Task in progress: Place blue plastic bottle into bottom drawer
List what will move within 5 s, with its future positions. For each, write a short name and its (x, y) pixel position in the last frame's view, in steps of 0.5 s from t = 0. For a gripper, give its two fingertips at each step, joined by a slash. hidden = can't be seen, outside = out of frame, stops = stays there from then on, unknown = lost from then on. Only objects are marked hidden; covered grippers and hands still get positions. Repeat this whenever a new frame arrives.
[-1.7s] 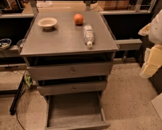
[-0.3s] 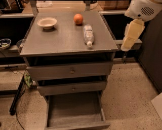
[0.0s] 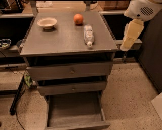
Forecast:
robot gripper with yellow fingers: (124, 50)/(123, 45) (115, 46)/(113, 42) (106, 42)/(104, 39) (104, 42)/(103, 39) (100, 40)/(100, 37) (96, 39)/(97, 36) (92, 38)/(94, 34) (88, 36)/(91, 33) (84, 36)/(88, 32) (82, 35)/(86, 31) (80, 35)/(85, 31)

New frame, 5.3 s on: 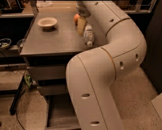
clear plastic bottle with blue label: (89, 35) (89, 35) (89, 35) (89, 35) (89, 35) (89, 35) (89, 35) (88, 35) (87, 35) (86, 35) (85, 35)
robot gripper with yellow fingers: (80, 35)/(85, 31) (83, 39)/(88, 34) (83, 41)/(89, 36) (85, 42)/(90, 36) (85, 42)/(90, 37) (84, 43)/(89, 37) (83, 43)/(89, 38) (83, 43)/(88, 37) (84, 42)/(88, 36) stops

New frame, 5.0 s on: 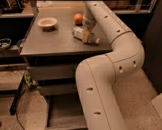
clear plastic bottle with blue label: (85, 35) (85, 34) (85, 30) (87, 30) (89, 34) (89, 35) (88, 37) (88, 42) (88, 47) (87, 51) (86, 55)
robot gripper with yellow fingers: (85, 42)/(87, 37) (85, 41)/(87, 35) (85, 38)/(87, 32) (87, 38)/(90, 32) (89, 44)/(92, 38) (88, 44)/(91, 38) (88, 46)/(91, 41) (87, 51)/(91, 45) (87, 56)/(91, 50) (86, 60)/(90, 54) (85, 65)/(89, 58)

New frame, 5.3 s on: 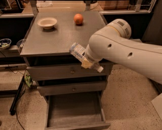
clear plastic bottle with blue label: (85, 57) (83, 66) (82, 68) (80, 73) (78, 79) (77, 84) (77, 87) (75, 89) (74, 92) (73, 93) (72, 95)
robot gripper with yellow fingers: (84, 67)/(88, 61) (82, 75)/(86, 69) (80, 78)/(85, 72) (78, 83)/(83, 77) (76, 89)/(81, 83) (76, 94)/(80, 88) (76, 97)/(80, 91) (74, 99)/(78, 92) (73, 101)/(77, 95) (72, 102)/(76, 96) (72, 103)/(76, 98)

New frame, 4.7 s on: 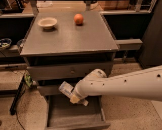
clear plastic bottle with blue label: (72, 93) (73, 95) (73, 97) (73, 99) (73, 100) (74, 101) (76, 101) (77, 101) (77, 102) (77, 103) (77, 104)
robot gripper with yellow fingers: (72, 102)/(76, 96) (72, 104)/(76, 98) (72, 106)/(76, 100) (72, 107)/(76, 102) (72, 108)/(76, 103) (73, 109)/(77, 104) (75, 108)/(79, 103) (75, 108)/(80, 103) (75, 108)/(80, 104) (75, 109)/(80, 105) (75, 110)/(80, 106)

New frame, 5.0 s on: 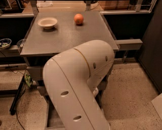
clear plastic bottle with blue label: (77, 104) (82, 107) (83, 108) (83, 108) (84, 108) (85, 108) (85, 107) (85, 107) stops
robot gripper with yellow fingers: (75, 110)/(80, 106) (79, 113)/(84, 109) (80, 113)/(85, 110) (81, 113)/(85, 109) (82, 113)/(87, 110) (83, 113)/(87, 109) stops

